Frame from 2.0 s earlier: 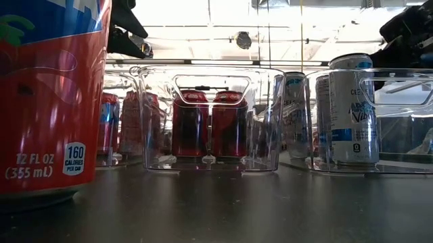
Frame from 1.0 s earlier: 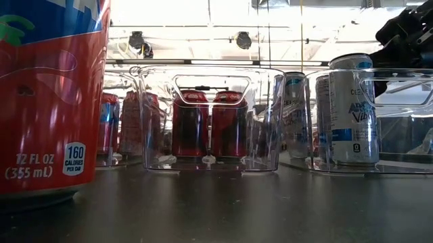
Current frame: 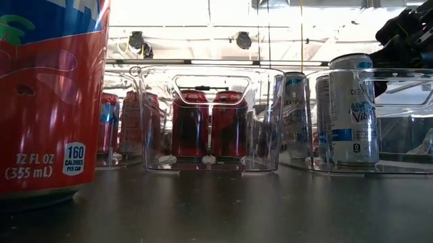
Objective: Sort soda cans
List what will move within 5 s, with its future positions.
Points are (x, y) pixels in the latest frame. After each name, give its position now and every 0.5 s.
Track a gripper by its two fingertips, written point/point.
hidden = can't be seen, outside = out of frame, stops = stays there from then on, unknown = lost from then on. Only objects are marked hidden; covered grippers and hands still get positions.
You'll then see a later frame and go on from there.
robot's left gripper: (91, 27)/outside (43, 5)/outside outside outside outside outside outside outside outside outside outside

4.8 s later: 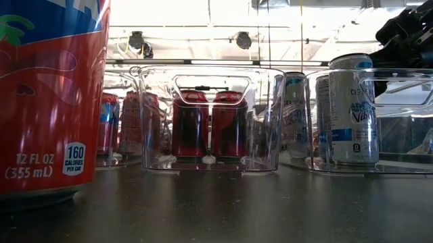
robot's left gripper: outside (21, 23)/(35, 1) (74, 42)/(81, 23) (82, 86)/(81, 75) (81, 112)/(79, 108) (91, 113)/(91, 109) (88, 109)/(88, 101) (106, 68)/(114, 48) (87, 21)/outside outside outside

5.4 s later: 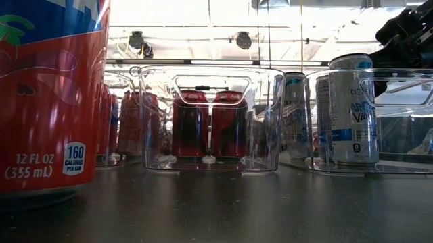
robot's left gripper: outside outside outside outside outside outside outside outside outside outside (220, 16)/outside

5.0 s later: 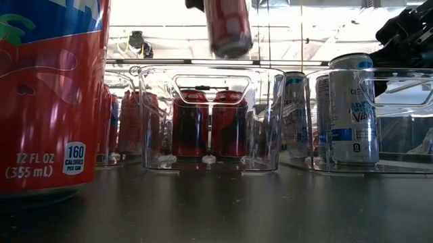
red Coca-Cola can: (227, 19) (234, 82) (237, 111) (245, 111) (242, 116) (239, 121) stops
robot's left gripper: (220, 16)/outside (233, 77)/(239, 64) (234, 97)/(243, 92) (241, 96)/(251, 90) (239, 103)/(250, 98) (235, 105)/(247, 102) (209, 72)/(222, 60) (167, 6)/outside outside outside (80, 34)/outside

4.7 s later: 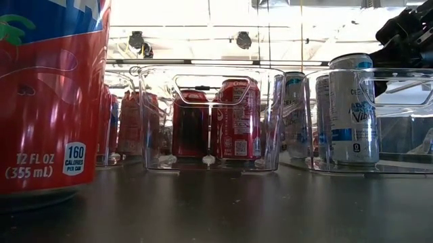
red Fanta can: (47, 99) (49, 99) (65, 85) (134, 16) (173, 2) (161, 15) (135, 65) (123, 104) (124, 111) (125, 113) (125, 115)
red Fanta can: (87, 119) (87, 119) (87, 119) (87, 119) (87, 119) (87, 119) (87, 119) (78, 120) stops
robot's left gripper: (90, 6)/outside (75, 51)/outside (74, 53)/(52, 11) outside outside outside (140, 57)/(131, 47) (125, 95)/(114, 90) (133, 99)/(126, 92) (131, 105)/(124, 100) (134, 105)/(129, 99)

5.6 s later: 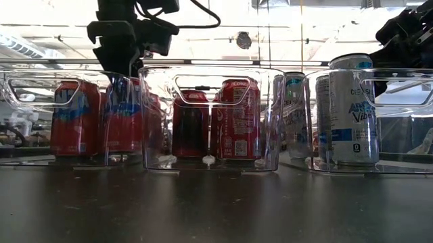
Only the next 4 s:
robot's left gripper: (135, 105)/(130, 100) (136, 104)/(130, 99) (125, 95)/(120, 86) (122, 55)/(127, 35) (87, 4)/outside outside outside outside outside

